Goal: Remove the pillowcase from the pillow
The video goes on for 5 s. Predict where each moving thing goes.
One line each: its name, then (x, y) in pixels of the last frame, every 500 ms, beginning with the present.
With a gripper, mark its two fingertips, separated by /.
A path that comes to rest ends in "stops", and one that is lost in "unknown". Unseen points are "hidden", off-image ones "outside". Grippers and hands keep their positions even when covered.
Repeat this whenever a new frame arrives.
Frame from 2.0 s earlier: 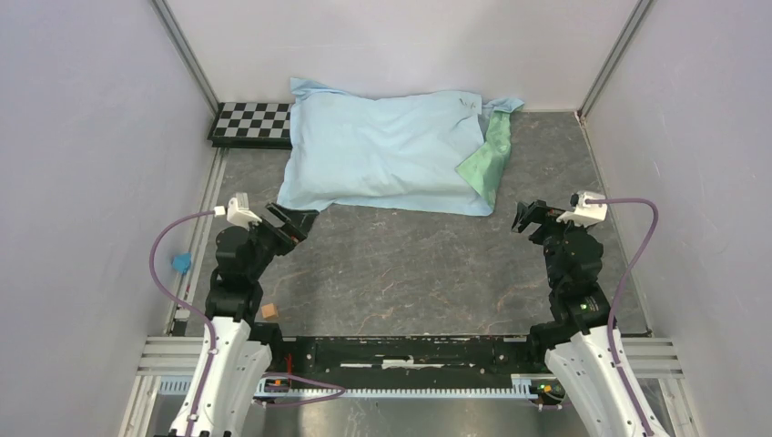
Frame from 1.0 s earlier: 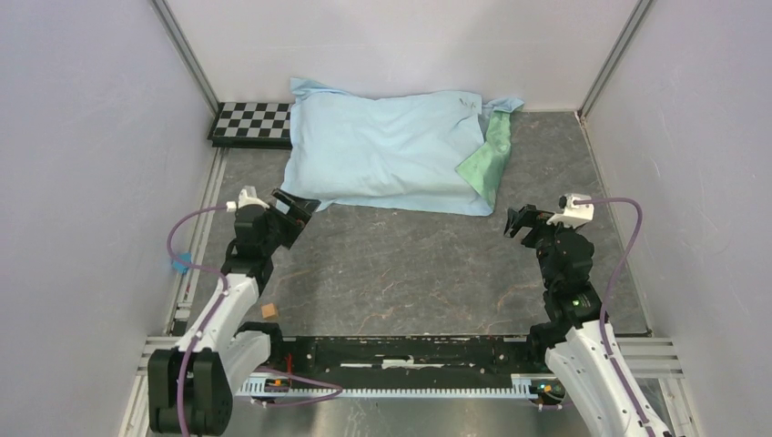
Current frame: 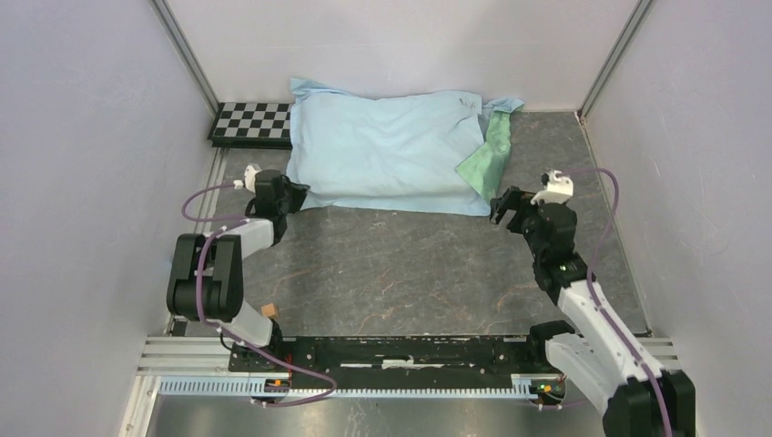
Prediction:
light blue pillowcase: (394, 151) (385, 160) (382, 168) (384, 173) (385, 175) (386, 176) (385, 179) stops
robot's left gripper: (307, 186)/(307, 186) (280, 199)/(280, 199) (271, 210)/(271, 210) (269, 211)/(269, 211) (271, 208)/(271, 208) (270, 207)/(270, 207) (270, 207)/(270, 207) (279, 197)/(286, 184) (375, 180)/(400, 178) (435, 181)/(458, 192) (458, 196)/(459, 196)
robot's right gripper: (491, 199)/(524, 205) (451, 177)/(485, 177) (452, 186)/(485, 185) (511, 226)/(542, 237) (446, 204)/(479, 196) (503, 213)/(528, 217) (493, 205)/(524, 211) (479, 212)/(496, 211) (506, 216)/(506, 216) (514, 228)/(514, 228) (513, 228)/(514, 228)

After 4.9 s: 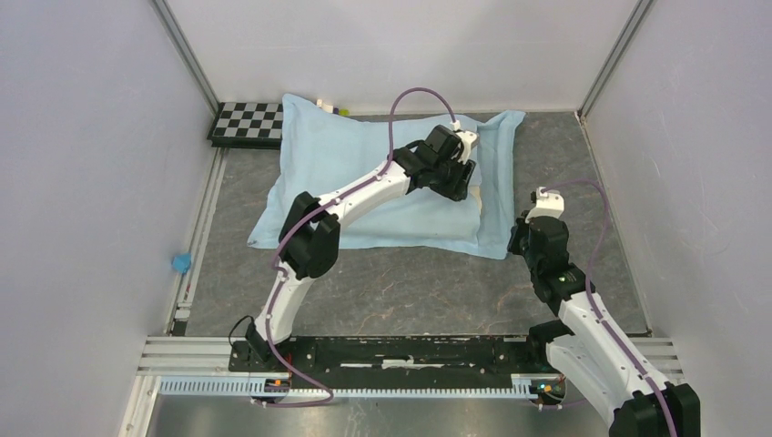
light blue pillowcase: (386, 182) (386, 184) (378, 196) (359, 214) (355, 221) (355, 222) (355, 222) (355, 223) (359, 228) (362, 239) (363, 245)
cream pillow with yellow band: (384, 179) (382, 182) (373, 193) (354, 207) (345, 211) (345, 212) (345, 212) (345, 212) (355, 219) (365, 230) (367, 233)
robot's left gripper: (454, 191)/(466, 198) (431, 215)/(431, 215) (390, 221)/(390, 221) (321, 230)/(321, 230) (353, 223)/(370, 227) (406, 250)/(426, 269) (390, 250)/(413, 275) (380, 254)/(400, 273) (382, 250)/(382, 250) (400, 249)/(400, 249) (408, 256)/(408, 256)
robot's right gripper: (514, 228)/(514, 228) (491, 218)/(521, 218) (456, 216)/(482, 216) (454, 226)/(478, 230) (456, 226)/(481, 223) (450, 228)/(478, 214) (456, 231)/(475, 222) (466, 226)/(466, 226) (478, 214)/(478, 214) (460, 212)/(462, 212) (456, 200)/(480, 195)

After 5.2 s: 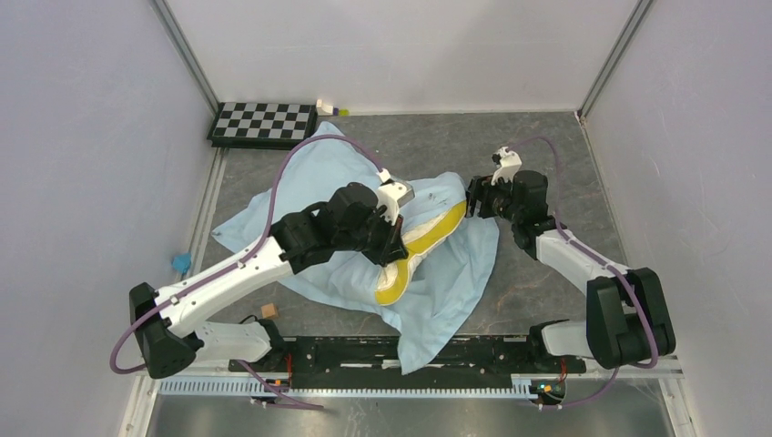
light blue pillowcase: (363, 246) (368, 258) (377, 264) (363, 250) (361, 250) (360, 250) (361, 251) (361, 251) (362, 250) stops
cream pillow with yellow band: (368, 234) (378, 247) (387, 247) (376, 239) (378, 238) (379, 238) (381, 242) (382, 243) (384, 242) (390, 239) (389, 236)
robot's left gripper: (408, 255)/(408, 255) (415, 275)/(415, 275) (420, 264)/(420, 264) (428, 249)/(428, 249) (433, 246)/(433, 246) (436, 247)/(436, 247) (418, 232)/(441, 245) (419, 224)/(446, 239) (406, 217)/(406, 217) (370, 208)/(370, 208) (387, 218)/(400, 221)
robot's right gripper: (454, 199)/(474, 194) (441, 175)/(458, 172) (450, 182)/(476, 180) (467, 189)/(497, 192) (450, 219)/(465, 235) (437, 223)/(447, 239) (446, 241)/(446, 241) (444, 241)/(444, 241) (448, 244)/(448, 244) (458, 238)/(458, 238) (446, 230)/(446, 230)

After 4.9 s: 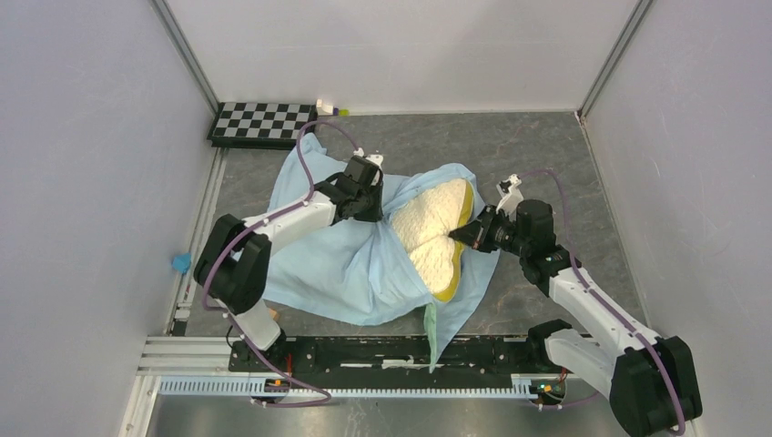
light blue pillowcase: (364, 246) (365, 241) (363, 235) (363, 221) (364, 215) (372, 229) (371, 229) (365, 229) (355, 232) (345, 237) (352, 240)
cream pillow with yellow band: (391, 238) (385, 230) (381, 221) (394, 210) (400, 210) (397, 227) (395, 228) (394, 229) (393, 230) (392, 232) (390, 225)
robot's left gripper: (381, 217)/(383, 217) (389, 213)/(416, 222) (383, 258)/(413, 273) (354, 245)/(357, 245) (339, 235)/(349, 235) (355, 198)/(389, 202) (416, 175)/(446, 191) (435, 172)/(460, 185) (397, 155)/(419, 160) (375, 166)/(403, 172) (371, 138)/(407, 146)
robot's right gripper: (452, 233)/(452, 233) (445, 213)/(445, 213) (440, 198)/(440, 198) (464, 191)/(464, 191) (469, 196)/(469, 196) (457, 223)/(457, 223) (451, 226)/(451, 226) (451, 226)/(451, 226) (455, 236)/(455, 236) (459, 232)/(459, 232) (448, 221)/(448, 221)

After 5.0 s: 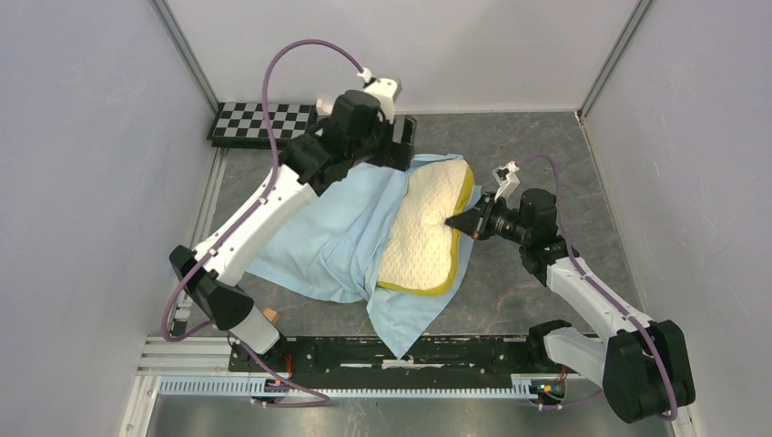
light blue pillowcase: (352, 240) (350, 239) (350, 239) (348, 238) (347, 237) (348, 239) (351, 245) (343, 261) (347, 250) (337, 247) (307, 247)
cream pillow with yellow band: (390, 225) (390, 225) (387, 226) (381, 225) (370, 220) (368, 219) (375, 222) (383, 222) (380, 209) (366, 201) (324, 187)
robot's left gripper: (379, 144)/(415, 155) (410, 221)/(442, 243) (412, 238)/(443, 258) (413, 242)/(413, 242) (394, 224)/(394, 224) (383, 221)/(383, 221) (390, 221)/(390, 221) (405, 211)/(405, 211) (405, 192)/(405, 192) (382, 171)/(382, 171) (332, 149)/(332, 149)
robot's right gripper: (447, 220)/(447, 220) (445, 219)/(445, 219) (439, 221)/(439, 221) (435, 220)/(443, 218) (452, 211)/(477, 201) (443, 224)/(466, 217) (423, 227)/(443, 224) (399, 217)/(419, 215) (435, 200)/(457, 198) (448, 212)/(475, 208) (452, 212)/(479, 206)

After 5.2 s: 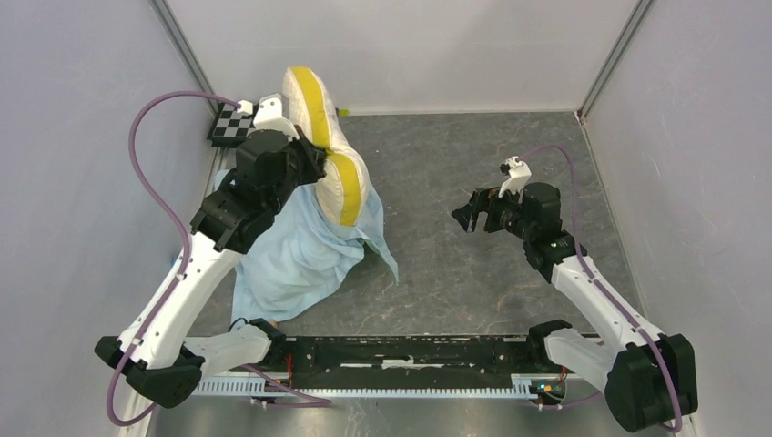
light blue pillowcase: (298, 246) (291, 255) (308, 251) (312, 248) (312, 247) (312, 247) (312, 247) (316, 248) (325, 245) (337, 239) (338, 239)
cream pillow with yellow band: (311, 182) (329, 199) (359, 223) (371, 232) (374, 234) (374, 234) (374, 234) (378, 235) (391, 230) (413, 221) (412, 229)
robot's left gripper: (322, 150)/(322, 150) (358, 173)/(358, 173) (411, 216)/(416, 216) (378, 209)/(409, 211) (322, 225)/(354, 218) (315, 227)/(346, 219) (363, 237)/(398, 243) (383, 236)/(419, 249) (346, 248)/(378, 250) (309, 242)/(334, 226) (319, 237)/(350, 226)
robot's right gripper: (453, 212)/(480, 205) (455, 214)/(483, 207) (452, 211)/(477, 205) (450, 212)/(474, 207) (428, 237)/(451, 232) (443, 230)/(472, 223) (440, 236)/(441, 236) (446, 232)/(446, 232) (456, 232)/(456, 232) (501, 219)/(501, 219) (479, 215)/(510, 217)

